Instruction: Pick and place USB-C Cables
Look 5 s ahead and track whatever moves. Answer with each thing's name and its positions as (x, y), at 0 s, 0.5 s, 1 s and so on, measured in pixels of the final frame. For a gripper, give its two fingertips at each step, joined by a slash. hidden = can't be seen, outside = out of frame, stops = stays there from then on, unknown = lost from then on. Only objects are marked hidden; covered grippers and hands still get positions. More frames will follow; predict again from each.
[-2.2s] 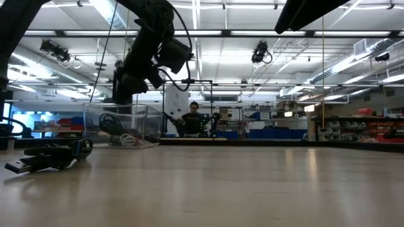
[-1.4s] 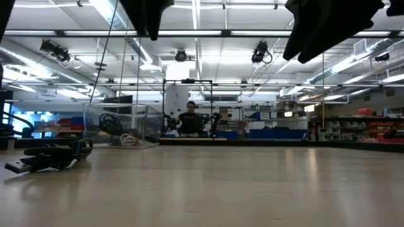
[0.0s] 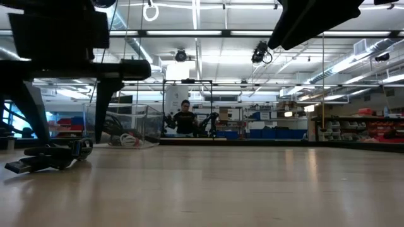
bundled black USB cable: (50, 156) (50, 156) (89, 121) (128, 87) (149, 72) (142, 87) (124, 105) (121, 115) (116, 121) (112, 124) (111, 124)
clear plastic bin: (123, 125) (123, 125) (123, 125) (123, 125) (123, 125) (123, 125) (123, 125) (123, 125) (119, 124) (115, 123) (114, 123)
robot's left gripper: (98, 143)/(50, 150) (101, 157)/(75, 163) (95, 159)/(88, 161) (125, 107)/(123, 108) (140, 72)/(140, 73) (143, 91)/(144, 92) (122, 108)/(124, 109) (123, 110)/(126, 111) (121, 109)/(128, 111) (116, 90)/(119, 95) (92, 51)/(93, 45)
robot's right gripper: (284, 49)/(270, 48) (283, 50)/(270, 48) (281, 59)/(269, 57) (275, 58)/(264, 55) (278, 56)/(265, 55) (284, 60)/(270, 58) (291, 66)/(276, 63) (291, 66)/(276, 63) (291, 66)/(276, 63) (277, 69)/(264, 65) (283, 77)/(270, 72)

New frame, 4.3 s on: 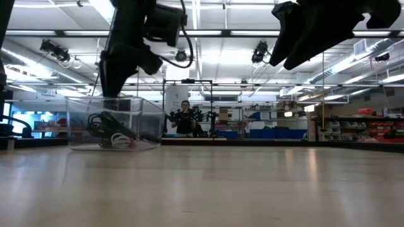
white cable with black tie: hidden hidden hidden hidden hidden hidden hidden (112, 74) (123, 115) (128, 134) (133, 135)
robot's left gripper: (107, 103)/(111, 104) (127, 70)/(131, 68) (7, 30)/(14, 26) outside outside outside (36, 95)/(36, 95) (112, 80)/(114, 81) (122, 111)/(126, 113) (132, 108)/(142, 111) (155, 95)/(167, 93)
robot's right gripper: (287, 69)/(272, 65) (276, 72)/(263, 68) (286, 77)/(272, 73) (275, 74)/(262, 70) (282, 72)/(268, 71) (281, 72)/(267, 71) (279, 73)/(265, 72) (283, 74)/(269, 72) stops

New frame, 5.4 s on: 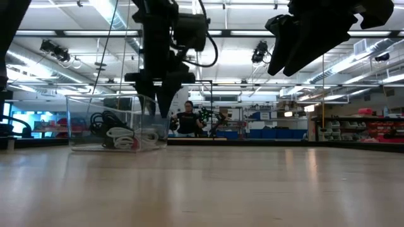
bundled black USB cable: (115, 124) (128, 125) (158, 124) (181, 122) (196, 124) (197, 125) (193, 125) stops
white cable with black tie: (133, 135) (142, 135) (165, 134) (186, 131) (205, 137) (204, 137) (199, 137) stops
clear plastic bin: (118, 123) (134, 123) (169, 122) (196, 115) (218, 122) (217, 122) (211, 122) stops
white cable with red strap: (131, 143) (142, 143) (167, 143) (190, 140) (210, 147) (210, 147) (205, 146) stops
robot's left gripper: (153, 115)/(165, 117) (163, 120)/(169, 121) (187, 115)/(187, 115) (207, 101)/(208, 101) (221, 114)/(221, 114) (221, 111)/(221, 111) (215, 112)/(216, 112) (212, 115)/(213, 115) (212, 114)/(214, 115) (214, 80)/(216, 78) (188, 51)/(187, 47)
robot's right gripper: (286, 75)/(271, 74) (291, 77)/(275, 76) (346, 92)/(324, 89) outside/(383, 87) outside outside outside outside outside outside outside

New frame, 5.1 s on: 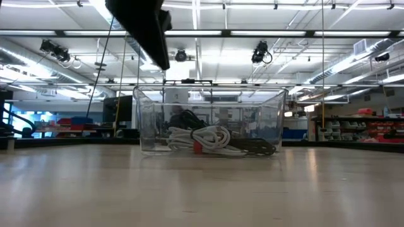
robot's left gripper: (171, 67)/(169, 64) (159, 96)/(156, 97) (156, 97)/(154, 98) (186, 50)/(184, 46) (245, 33)/(247, 30) (203, 50)/(203, 48) (193, 55)/(193, 55) (190, 22)/(190, 22) (144, 6)/(144, 6) (124, 15)/(124, 15) (126, 28)/(126, 28)
robot's right gripper: outside outside outside outside (367, 9)/(344, 20) (331, 40)/(322, 43) (296, 58)/(296, 58) outside outside (344, 7)/(344, 7) (337, 32)/(337, 32)

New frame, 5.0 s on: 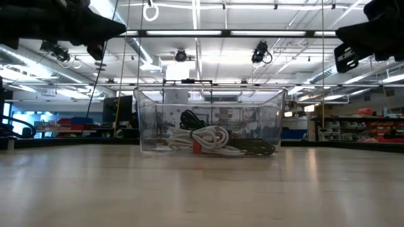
robot's left gripper: (126, 28)/(126, 28) (123, 44)/(123, 44) (114, 43)/(114, 43) (112, 45)/(111, 45) stops
robot's right gripper: (337, 32)/(337, 32) (327, 54)/(327, 54) (335, 54)/(334, 54) (333, 51)/(332, 52) (322, 53)/(322, 54) stops

